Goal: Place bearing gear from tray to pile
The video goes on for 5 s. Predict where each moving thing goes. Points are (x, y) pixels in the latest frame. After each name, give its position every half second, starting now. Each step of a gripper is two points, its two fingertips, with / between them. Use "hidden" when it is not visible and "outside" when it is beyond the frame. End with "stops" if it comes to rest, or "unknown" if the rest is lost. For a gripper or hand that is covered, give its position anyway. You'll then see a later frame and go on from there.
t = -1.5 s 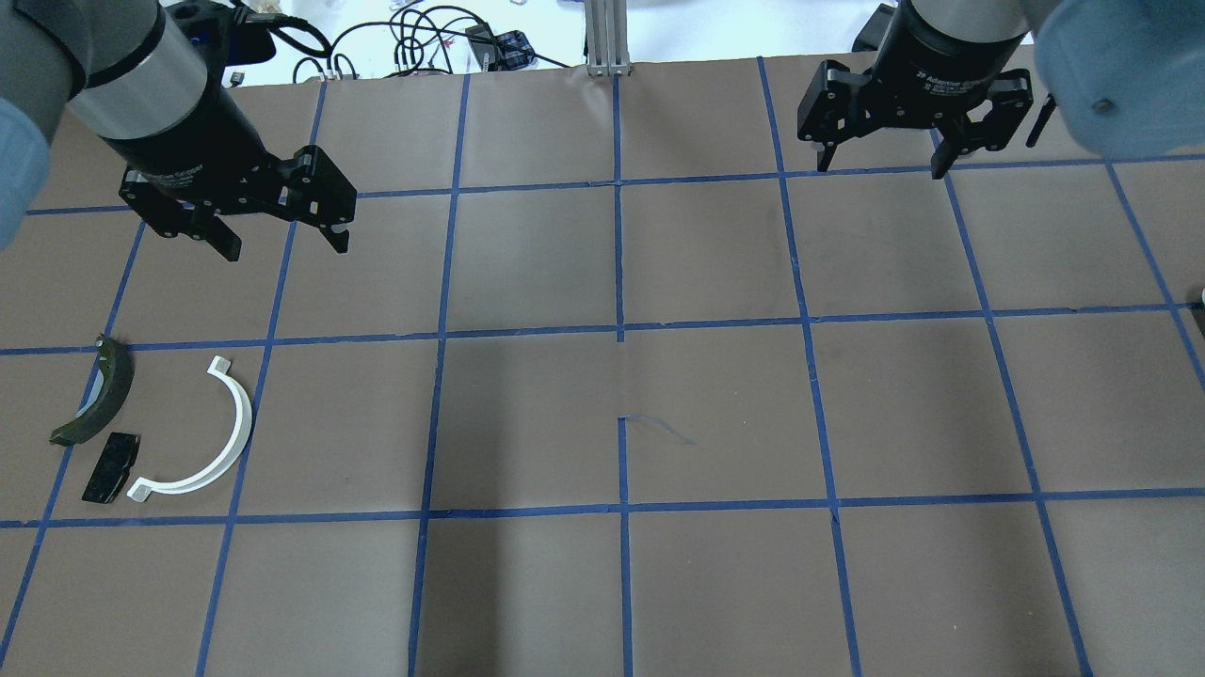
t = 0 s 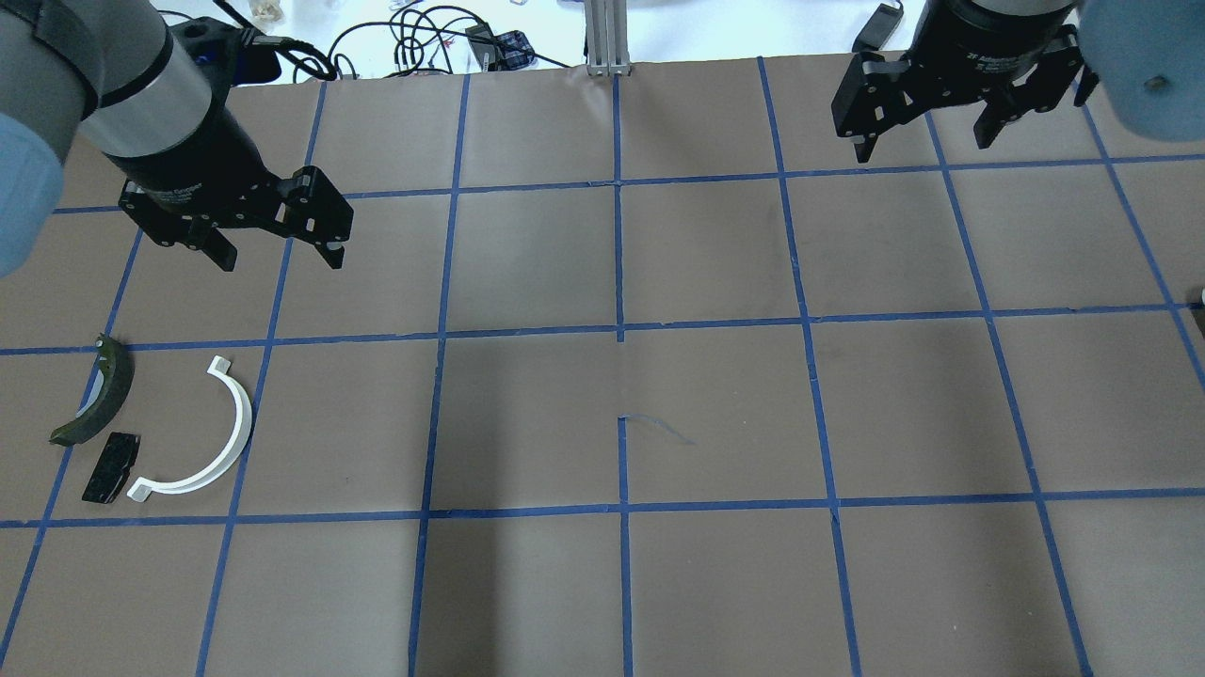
robot's right gripper: (866, 155)/(978, 138) (1002, 167)/(1091, 115) outside outside outside outside outside outside outside outside outside

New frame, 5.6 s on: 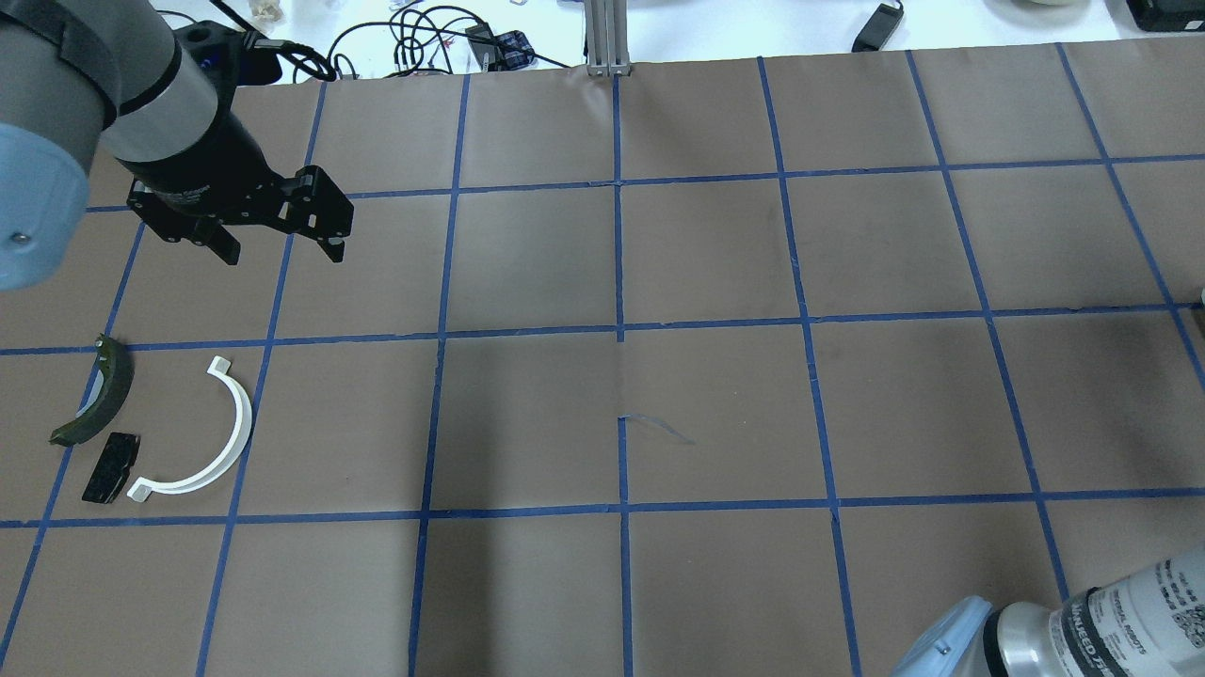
small black bearing gear: hidden hidden (1056, 218) (855, 235) (649, 276) (597, 328) (589, 344) stops
robot's left gripper: (243, 256)/(338, 254) (243, 257)/(339, 254) (232, 256)/(328, 255) (225, 253)/(321, 252) (227, 253)/(323, 251) (275, 260)/(364, 252) (312, 286)/(394, 279) (377, 297)/(455, 293) (465, 303)/(536, 303) (520, 311)/(586, 315) (542, 313)/(605, 319)
robot's right gripper: outside outside (1123, 219)/(1122, 202) (850, 239)/(860, 226) (654, 283)/(670, 276) (600, 335)/(620, 328) (597, 327)/(654, 303) (775, 265)/(840, 240) (1038, 264)/(1097, 236) outside outside

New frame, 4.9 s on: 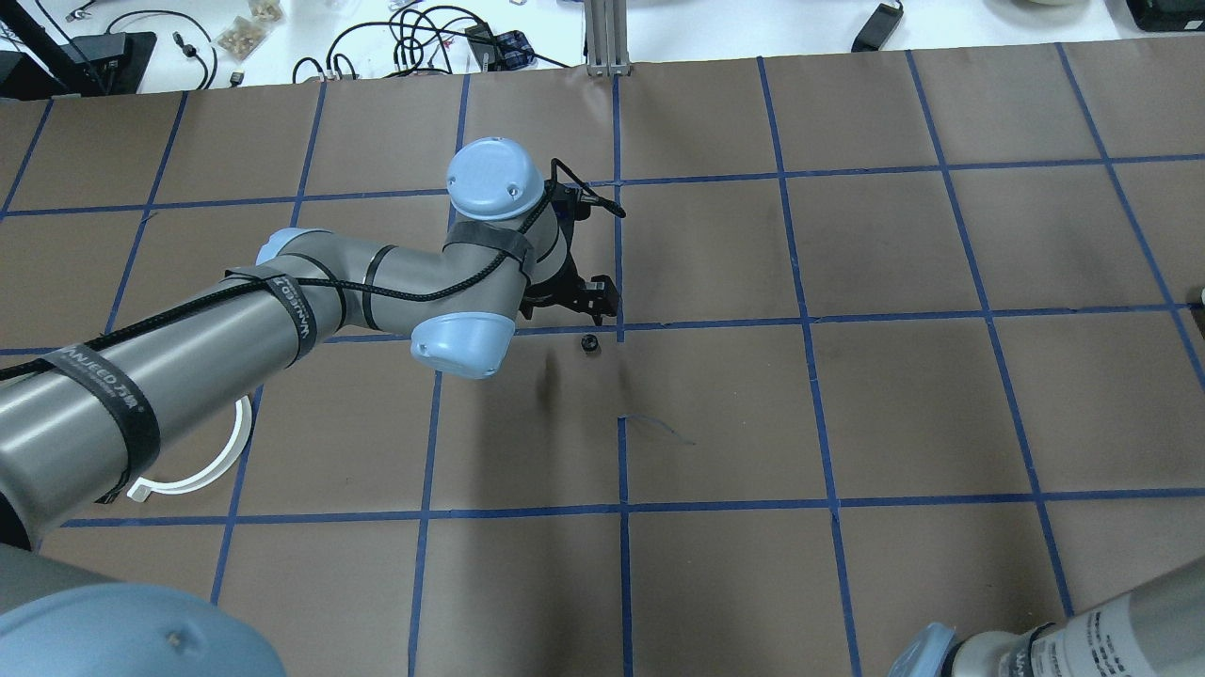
small black bearing gear: (589, 344) (589, 344) (589, 344) (589, 344) (589, 344) (588, 343) (490, 334) (355, 322) (220, 310) (154, 337) (165, 363)
robot's left gripper: (537, 313)/(601, 318) (551, 318)/(609, 324) (562, 329)/(616, 336) (567, 333)/(614, 340) (576, 343)/(603, 347) (580, 343)/(596, 346) (530, 302)/(547, 304) (362, 249)/(379, 251) (211, 286)/(227, 288) (145, 345)/(161, 347) (160, 366)/(175, 368)
robot's right gripper: outside outside outside outside outside outside outside outside outside (1198, 222)/outside (914, 207)/(935, 205)

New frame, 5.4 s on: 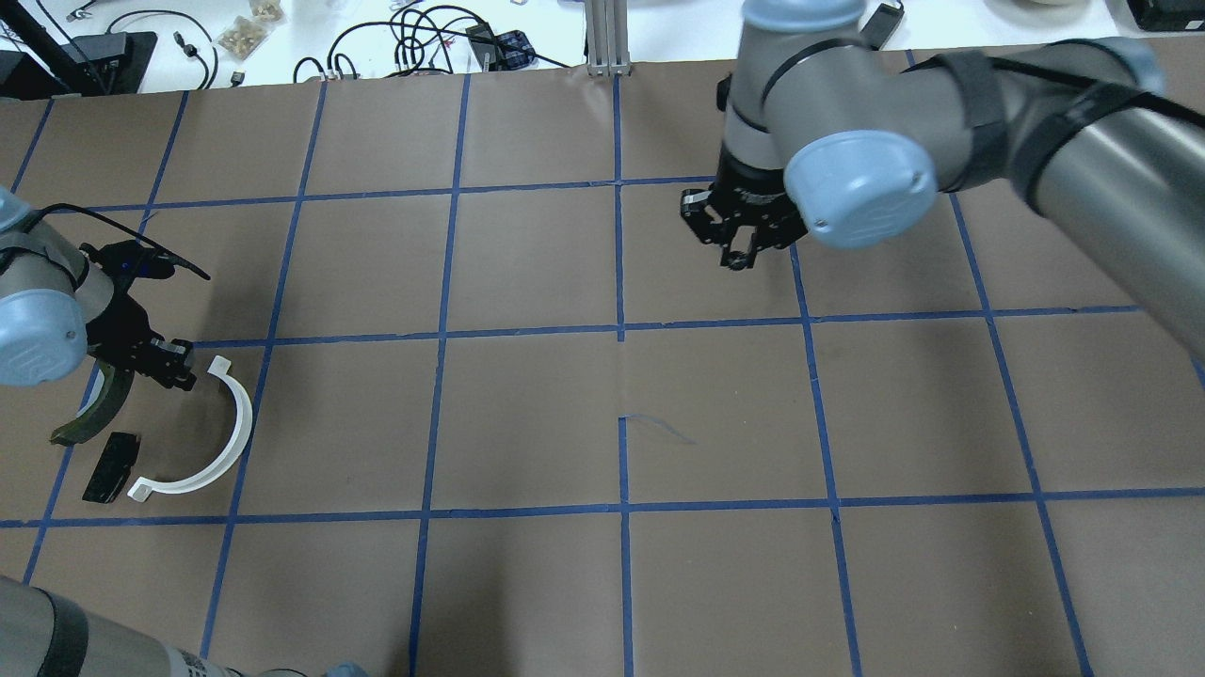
small black bearing gear: (736, 259) (660, 312) (622, 348) stops
robot's left gripper: (174, 383)/(189, 385) (179, 391)/(194, 393) (170, 395)/(193, 397) (139, 354)/(199, 362) (189, 277)/(257, 284) (353, 253)/(424, 258) (493, 285)/(563, 290) (551, 321)/(618, 329) (577, 337)/(641, 344) (587, 348)/(646, 356) (594, 352)/(637, 359)
robot's right gripper: (731, 264)/(751, 265) (638, 327)/(656, 329) (627, 346)/(647, 347) (603, 304)/(672, 303) (699, 187)/(783, 192) (814, 155)/(920, 141) (829, 155)/(940, 142) (827, 173)/(939, 174) stops

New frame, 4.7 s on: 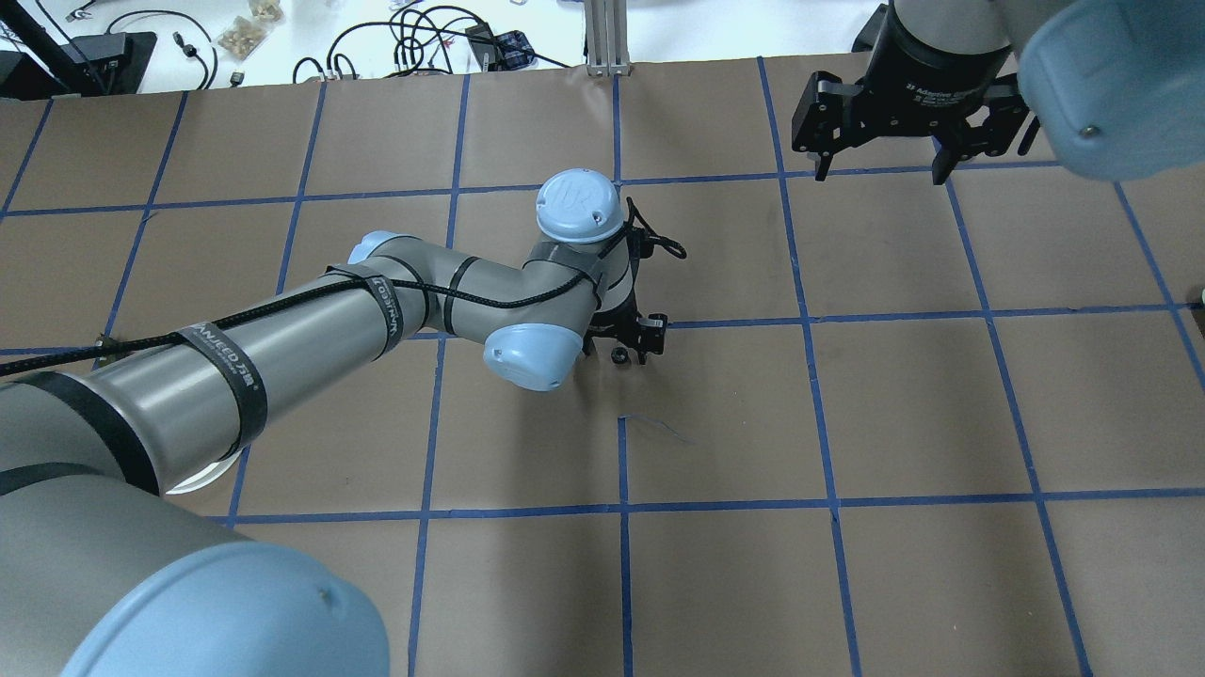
small black bearing gear: (619, 354) (619, 352) (612, 344) (525, 307) (376, 272) (218, 284) (149, 327) (155, 357) (165, 384) (166, 388) (168, 395)
robot's left gripper: (589, 350)/(644, 358) (604, 355)/(627, 358) (602, 347)/(623, 350) (522, 308)/(542, 310) (366, 274)/(387, 277) (216, 285)/(236, 289) (145, 329)/(164, 333) (157, 365)/(175, 369) (160, 386)/(178, 389) (159, 387)/(178, 391) (138, 380)/(184, 388)

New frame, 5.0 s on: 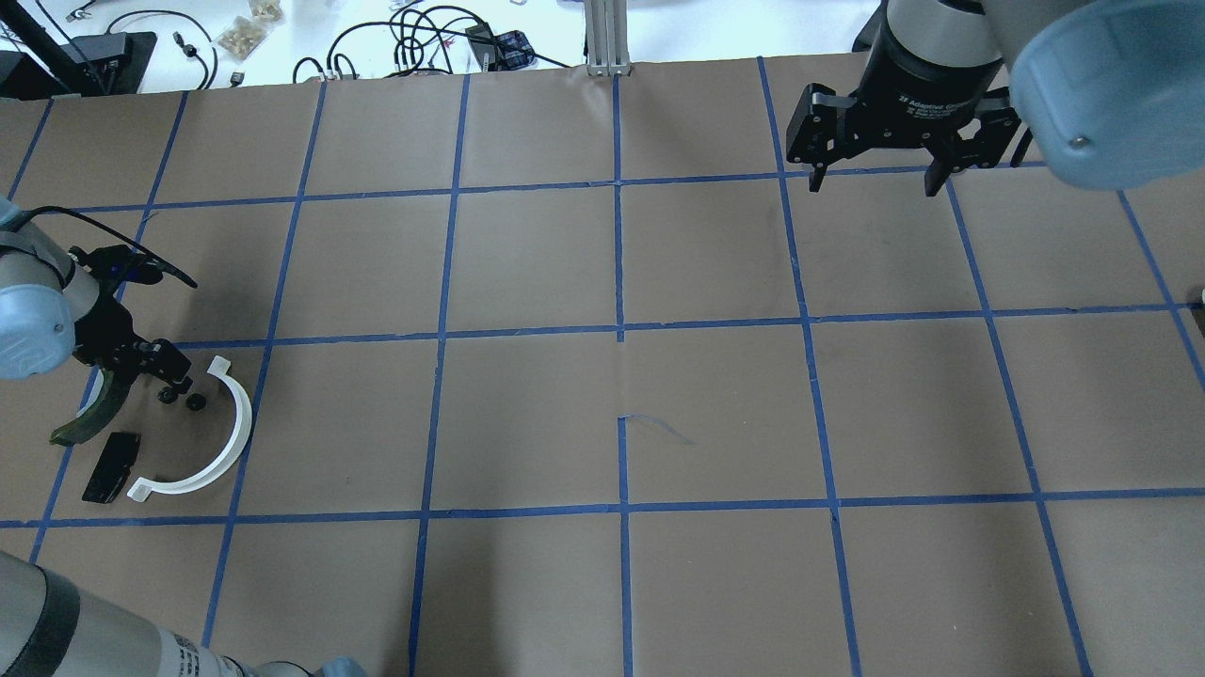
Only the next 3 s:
robot's left gripper: (138, 380)/(184, 388) (105, 350)/(159, 358) (101, 286)/(174, 283) (241, 257)/(329, 247) (320, 286)/(413, 276) (271, 298)/(365, 285) (258, 306)/(352, 292)

